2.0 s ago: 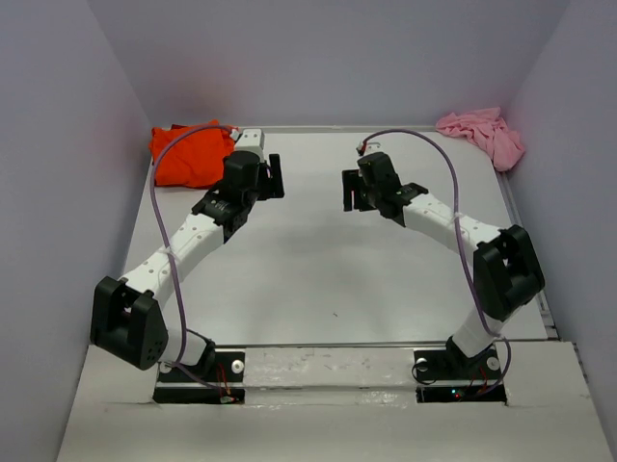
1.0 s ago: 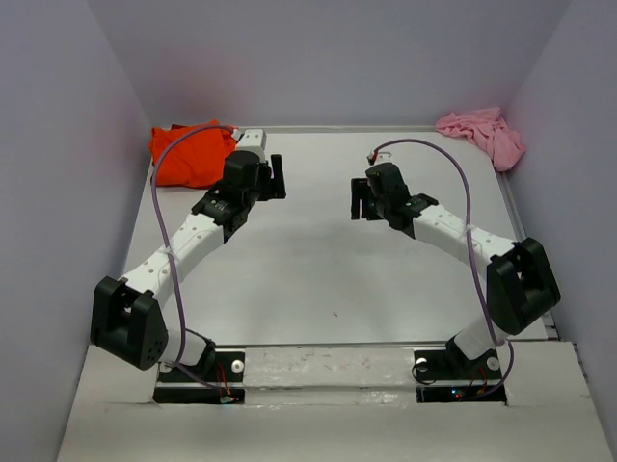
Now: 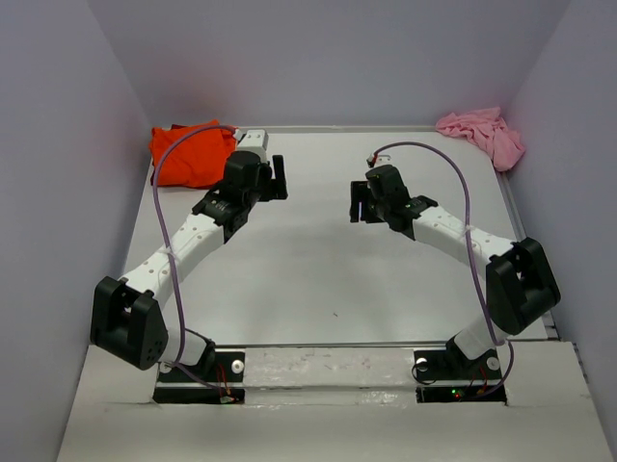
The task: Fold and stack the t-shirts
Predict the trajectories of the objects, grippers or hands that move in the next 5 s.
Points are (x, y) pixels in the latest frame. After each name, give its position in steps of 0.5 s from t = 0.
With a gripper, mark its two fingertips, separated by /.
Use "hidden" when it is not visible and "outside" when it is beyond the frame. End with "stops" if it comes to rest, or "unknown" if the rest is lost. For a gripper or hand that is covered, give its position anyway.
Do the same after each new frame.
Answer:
robot's left gripper: (257, 181)/(284, 181) (257, 181)/(284, 181) (258, 181)/(285, 181) (260, 181)/(287, 182) (255, 175)/(284, 177) (255, 175)/(283, 177) (257, 175)/(285, 177) (260, 176)/(288, 178) (262, 177)/(290, 179) (269, 179)/(296, 182) (271, 179)/(298, 182)
robot's right gripper: (351, 211)/(372, 210) (351, 213)/(372, 212) (352, 218)/(373, 217) (352, 216)/(373, 215) (358, 177)/(382, 173) (387, 154)/(409, 153) (447, 158)/(467, 163) (477, 151)/(496, 160) (500, 156)/(517, 169) (492, 154)/(501, 162) (483, 161)/(483, 161)

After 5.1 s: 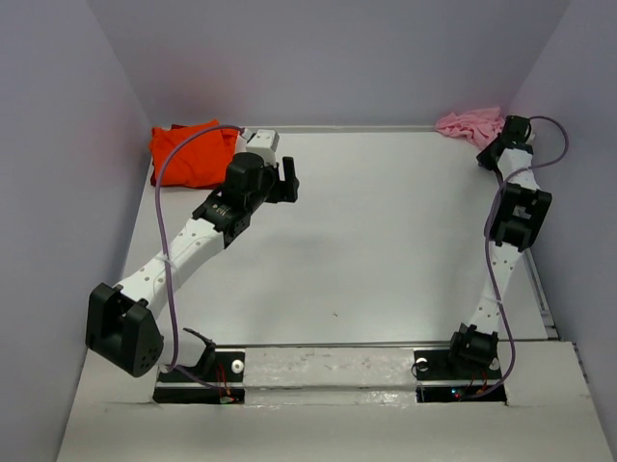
pink t-shirt: (485, 135) (485, 135) (485, 135) (485, 135) (483, 135) (481, 135) (434, 152) (378, 195) (358, 217) (354, 221) (354, 221)
robot's left gripper: (271, 179)/(298, 182) (270, 179)/(297, 182) (272, 179)/(299, 182) (278, 179)/(304, 182) (280, 180)/(306, 183) (280, 179)/(306, 182) (272, 176)/(298, 178) (261, 174)/(289, 175) (258, 173)/(286, 173) stops
robot's right gripper: (480, 163)/(480, 163) (469, 154)/(477, 158) (487, 147)/(501, 153) (491, 160)/(511, 164) (503, 168)/(503, 168) (485, 158)/(485, 158) (390, 178)/(390, 178) (329, 265)/(329, 265) (306, 256)/(327, 248) (361, 204)/(382, 203) (369, 196)/(390, 193)

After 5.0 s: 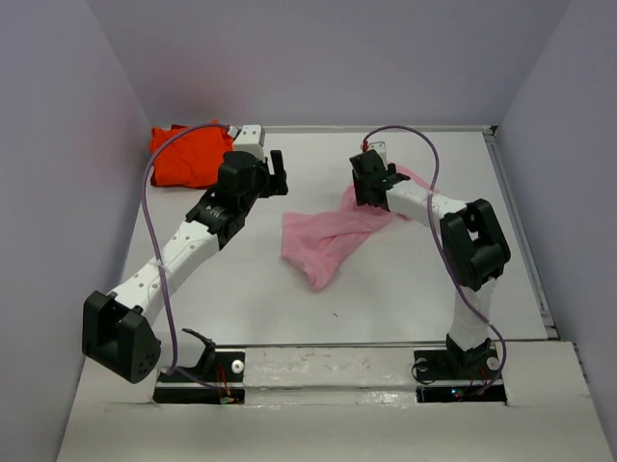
pink t-shirt: (354, 221) (347, 224) (348, 224) (349, 223) (357, 216) (365, 210) (371, 202) (330, 205) (267, 214) (290, 214) (312, 227)
robot's left gripper: (257, 173)/(285, 173) (257, 173)/(285, 173) (258, 173)/(286, 174) (258, 173)/(286, 173) (258, 173)/(286, 173) (259, 173)/(286, 174) (259, 173)/(287, 174) (240, 172)/(269, 168) (206, 169)/(235, 159) (213, 171)/(242, 163) (225, 173)/(253, 167)
robot's right gripper: (369, 196)/(390, 193) (379, 179)/(398, 178) (387, 192)/(387, 192) (382, 180)/(382, 180) (361, 150)/(361, 150) (392, 106)/(392, 106) (390, 192)/(390, 192) (291, 184)/(291, 184) (287, 102)/(287, 102) (373, 163)/(373, 163) (403, 209)/(405, 208)

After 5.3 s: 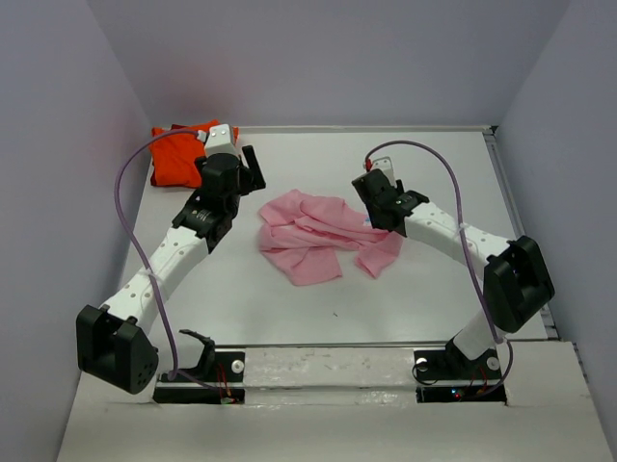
robot's right gripper: (384, 216)/(400, 211) (364, 212)/(380, 207) (363, 246)/(379, 241) (353, 254)/(368, 249) (358, 255)/(363, 253) (363, 258)/(363, 258) (368, 251)/(368, 251) (379, 254)/(379, 254) (367, 259)/(385, 253) (358, 255)/(376, 249) (355, 255)/(372, 249)

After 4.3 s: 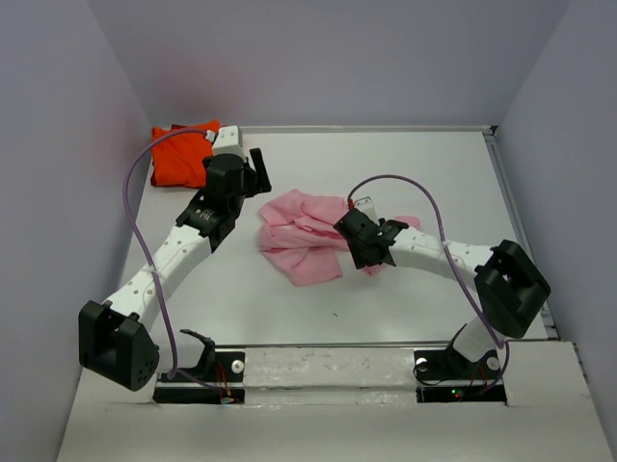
robot's left gripper: (236, 175)/(264, 171) (237, 175)/(265, 171) (237, 174)/(265, 171) (239, 174)/(267, 171) (239, 174)/(268, 171) (279, 202)/(303, 198) (313, 269)/(336, 268) (326, 276)/(349, 278) (334, 268)/(357, 272) (343, 271)/(345, 271) (330, 265)/(330, 265)
robot's right gripper: (365, 258)/(383, 252) (352, 255)/(370, 248) (359, 252)/(372, 247) (356, 247)/(368, 243) (364, 246)/(364, 246) (371, 231)/(371, 231) (375, 228)/(375, 228) (379, 229)/(379, 229) stops

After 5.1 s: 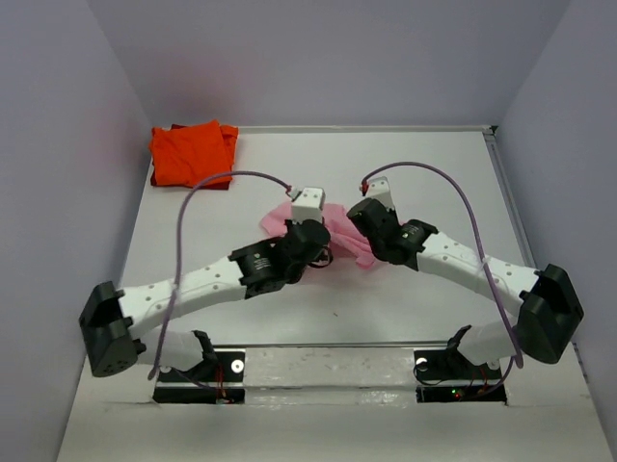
pink t-shirt: (330, 236) (287, 253) (311, 225) (310, 206) (297, 201) (317, 215) (317, 227) (318, 221) (318, 191) (343, 227) (350, 250)
robot's left gripper: (320, 235)/(320, 235) (240, 192)/(240, 192) (224, 171)/(224, 171) (192, 163)/(192, 163) (108, 152)/(108, 152) (165, 134)/(165, 134) (224, 170)/(224, 170) (219, 162)/(219, 162) (212, 122)/(212, 122) (232, 217)/(244, 215) (244, 192)/(264, 188)
robot's right gripper: (384, 230)/(384, 230) (389, 222)/(389, 222) (409, 165)/(409, 165) (452, 133)/(452, 133) (490, 121)/(490, 121) (484, 120)/(484, 120) (425, 173)/(425, 173) (427, 155)/(427, 155) (444, 118)/(444, 118) (449, 166)/(449, 166) (440, 172)/(440, 172)

